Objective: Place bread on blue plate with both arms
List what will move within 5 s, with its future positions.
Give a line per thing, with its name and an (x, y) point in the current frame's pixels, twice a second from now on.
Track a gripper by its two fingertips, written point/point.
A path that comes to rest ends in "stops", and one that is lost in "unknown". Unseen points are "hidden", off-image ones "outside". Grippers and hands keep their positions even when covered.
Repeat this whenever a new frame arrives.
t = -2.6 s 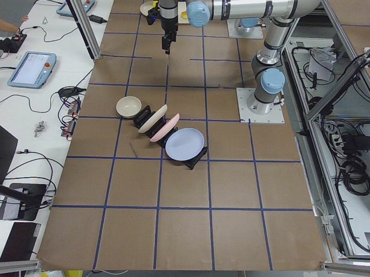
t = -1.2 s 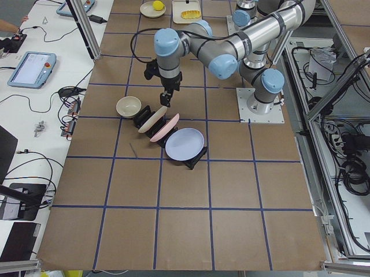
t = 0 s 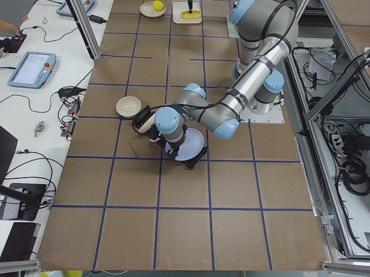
blue plate: (184, 144) (184, 144) (184, 144) (186, 143) (188, 140) (191, 138) (190, 119) (188, 96) (185, 72) (183, 63) (181, 57)
robot's left gripper: (177, 154)/(184, 137) (173, 164)/(180, 148) (175, 164)/(181, 148) (176, 163)/(180, 151) (177, 159)/(177, 158) (179, 153)/(179, 153) (188, 137)/(188, 137) (191, 115)/(192, 114) (178, 85)/(178, 84) (175, 67)/(175, 67) (177, 66)/(177, 66)
robot's right gripper: (190, 13)/(189, 6) (193, 17)/(192, 10) (193, 18)/(193, 13) (193, 17)/(193, 15) (190, 11)/(190, 10) outside outside outside outside outside outside

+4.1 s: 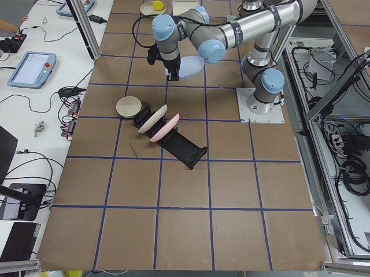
blue plate: (185, 68) (183, 62) (180, 56) (178, 52) (177, 51) (176, 50) (176, 50) (177, 53) stops
robot's left gripper: (177, 80)/(177, 79) (175, 66)/(175, 66) (178, 66)/(178, 65) (178, 61)/(178, 60) (177, 59)/(177, 59) (177, 59)/(177, 59) (176, 58)/(176, 57) (175, 61)/(175, 55) (167, 60)/(170, 49) (163, 62)/(167, 50) (160, 64)/(164, 52)
robot's right gripper: outside outside outside outside outside outside (173, 0)/outside (173, 0)/outside (176, 5)/(176, 4) (180, 27)/(179, 25) (182, 42)/(181, 41)

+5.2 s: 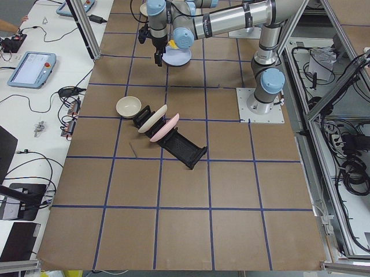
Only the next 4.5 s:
yellow bread: (179, 44) (179, 48) (179, 51) (179, 54) (180, 56) stops
robot's right gripper: (183, 46)/(182, 45) (180, 52)/(179, 51) (180, 53)/(178, 51) (184, 54)/(177, 47) (181, 48)/(175, 41) (175, 22)/(170, 15) outside outside outside outside

